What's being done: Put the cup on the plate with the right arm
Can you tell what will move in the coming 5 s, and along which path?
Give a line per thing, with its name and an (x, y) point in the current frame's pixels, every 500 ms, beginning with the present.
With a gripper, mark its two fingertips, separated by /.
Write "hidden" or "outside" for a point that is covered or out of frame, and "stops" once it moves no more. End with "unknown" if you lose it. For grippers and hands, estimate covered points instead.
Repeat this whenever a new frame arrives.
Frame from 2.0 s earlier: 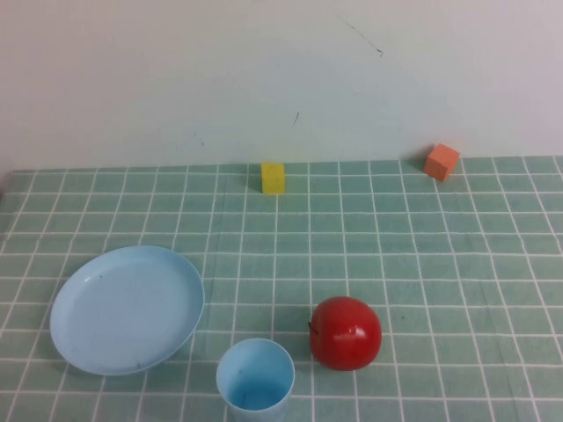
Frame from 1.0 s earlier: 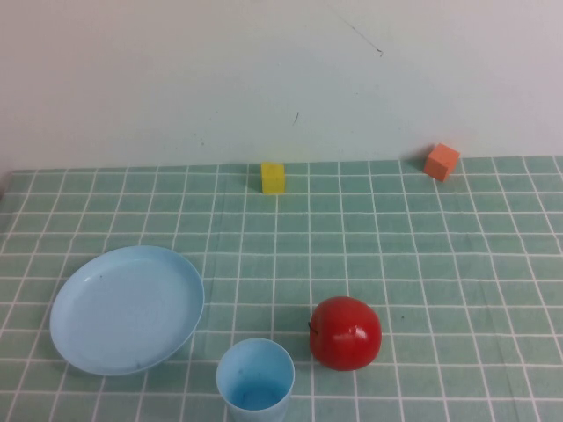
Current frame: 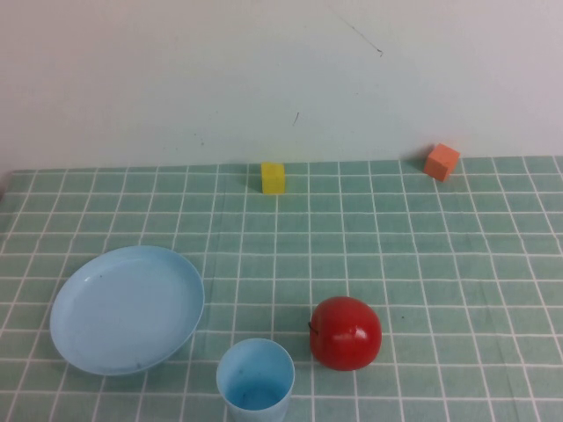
light blue cup: (256, 383) (256, 383) (256, 383) (256, 383) (256, 383) (256, 383) (256, 383) (258, 384) (263, 389) (219, 328) (154, 293)
robot's right gripper: outside outside outside outside (507, 256)/(539, 234) (388, 296)/(411, 272) (287, 335)/(301, 300) (267, 378)/(276, 341) (268, 357)/(269, 352) (237, 308)/(237, 307) (164, 258)/(164, 256)

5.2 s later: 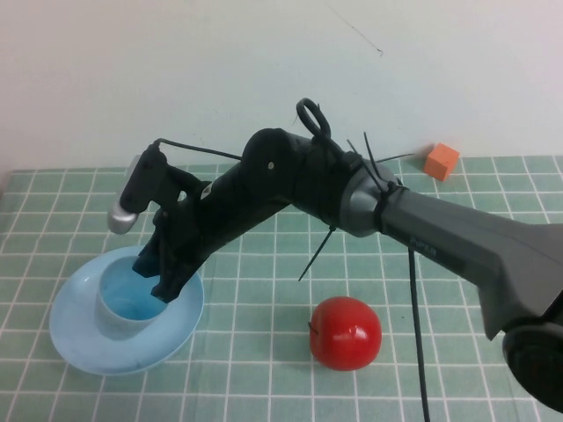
light blue cup: (131, 298) (140, 294) (128, 289) (117, 286) stops
robot's right gripper: (145, 265)/(145, 264) (153, 263)/(153, 262) (148, 270)/(158, 249) (123, 239)/(135, 211) (204, 181)/(204, 180) outside outside outside outside outside outside

